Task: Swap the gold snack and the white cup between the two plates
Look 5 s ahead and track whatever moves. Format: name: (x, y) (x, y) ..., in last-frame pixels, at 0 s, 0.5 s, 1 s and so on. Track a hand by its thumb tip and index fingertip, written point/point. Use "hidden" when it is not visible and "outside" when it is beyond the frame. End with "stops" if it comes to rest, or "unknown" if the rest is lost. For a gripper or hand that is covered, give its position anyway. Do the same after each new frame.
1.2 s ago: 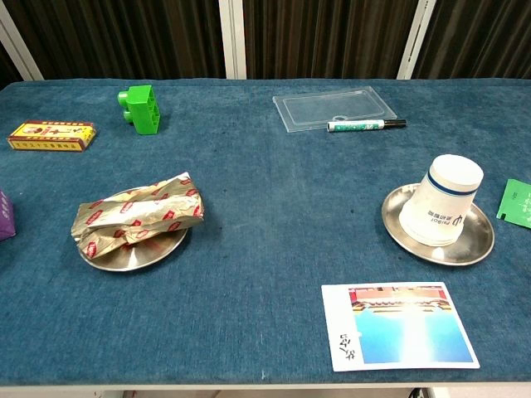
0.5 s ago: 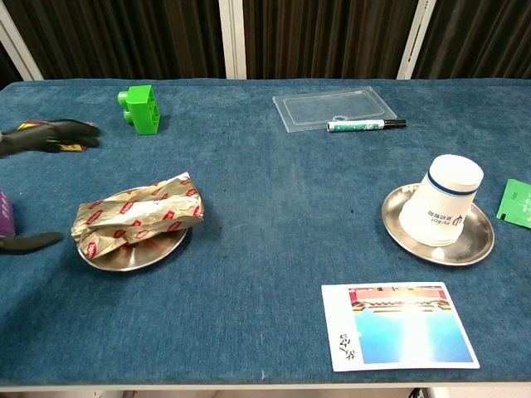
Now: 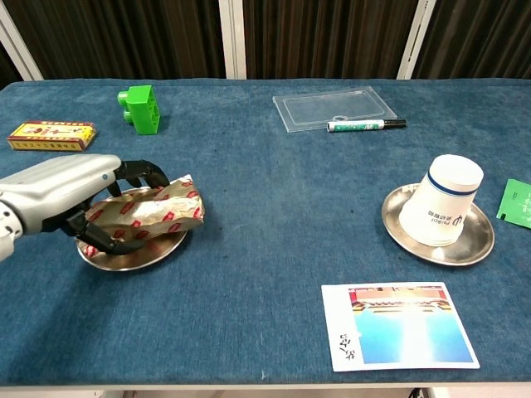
gold snack packet: (139, 216) (174, 167) (256, 148) (270, 161) stops
white paper cup: (441, 201) (441, 201) (441, 201) (441, 201) (441, 201) (439, 199) (382, 203) (312, 209) (276, 238) stops
left robot hand: (144, 244)/(168, 185) (183, 174)/(186, 133) (262, 154)/(267, 119) (280, 185)/(304, 109) (122, 171)/(146, 84) (61, 178)/(92, 78) (30, 161)/(58, 61) (0, 137)/(20, 41) (0, 137)/(10, 39) outside outside
right robot hand: outside outside outside outside (515, 221)/(456, 120) (464, 219)/(426, 165) (397, 224)/(360, 177) (329, 231)/(287, 177) (311, 268)/(245, 170) (307, 142)/(276, 54) (265, 177)/(251, 121)

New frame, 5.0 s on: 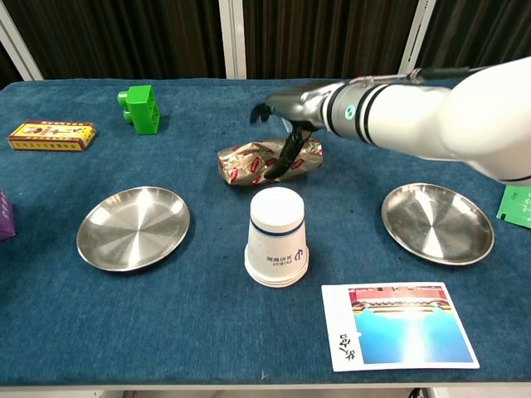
gold snack packet: (270, 161) (282, 147) (382, 124) (429, 191) (431, 197) stops
white paper cup: (276, 238) (276, 238) (276, 238) (276, 238) (276, 238) (276, 238) (276, 238) (277, 230) (227, 184) (139, 173) (107, 203)
left robot hand: outside outside outside outside (23, 165)/(43, 62) (137, 241)/(202, 115) (259, 267)/(303, 162) (270, 256)/(300, 179) (218, 199)/(238, 134) (129, 185)/(149, 127) (91, 226)/(130, 147)
right robot hand: (265, 177)/(251, 121) (282, 163)/(268, 123) (379, 141)/(358, 93) (441, 206)/(398, 147) (454, 230)/(407, 140) outside outside outside outside outside outside

